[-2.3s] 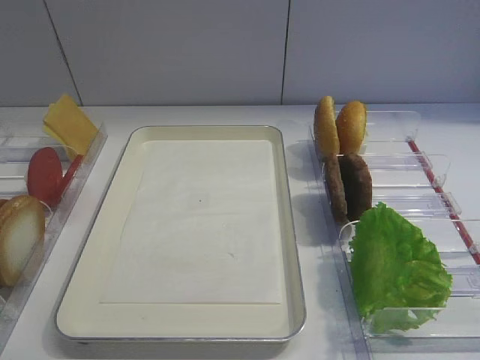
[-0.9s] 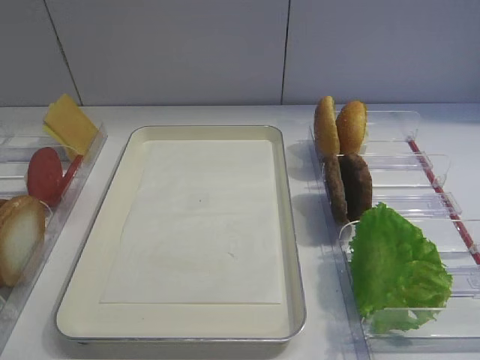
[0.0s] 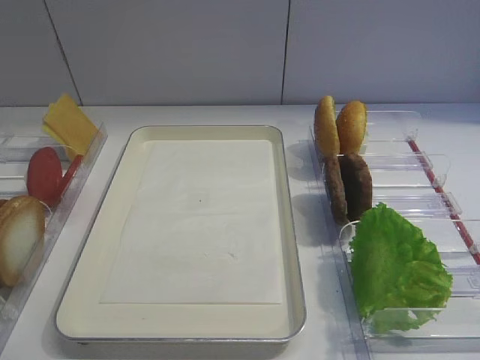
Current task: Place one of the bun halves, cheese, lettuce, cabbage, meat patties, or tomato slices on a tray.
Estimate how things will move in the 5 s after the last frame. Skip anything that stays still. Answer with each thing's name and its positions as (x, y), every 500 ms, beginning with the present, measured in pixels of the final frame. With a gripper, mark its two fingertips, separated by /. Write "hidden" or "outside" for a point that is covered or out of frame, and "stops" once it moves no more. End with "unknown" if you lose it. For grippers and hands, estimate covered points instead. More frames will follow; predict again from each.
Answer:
bun half with white cut face: (19, 240) (19, 240) (19, 240) (19, 240) (19, 240) (19, 240) (19, 240) (19, 240) (18, 234) (50, 211) (103, 181)
robot's left gripper: outside outside outside/(9, 198) outside/(16, 207) (1, 214)/(23, 212) (2, 213)/(23, 211) (2, 211)/(23, 209) (4, 210)/(16, 209) (4, 209)/(15, 209) (0, 162)/(11, 161) (67, 123)/(75, 119)

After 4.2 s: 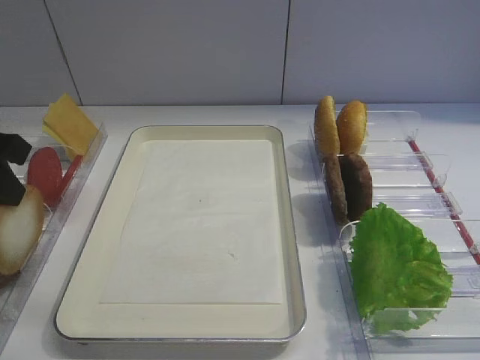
bun half with white cut face: (17, 229) (71, 199) (125, 169) (157, 176) (182, 199) (201, 230) (205, 244) (202, 248) (198, 253) stops
robot's left gripper: (2, 195)/(13, 194) (15, 149)/(25, 147) (99, 133)/(105, 127) (129, 157)/(133, 149) (162, 173)/(168, 167) (188, 225)/(193, 219) (184, 231)/(189, 225) (169, 228)/(184, 214) (164, 207)/(182, 196) (91, 152)/(116, 150) outside/(22, 103)

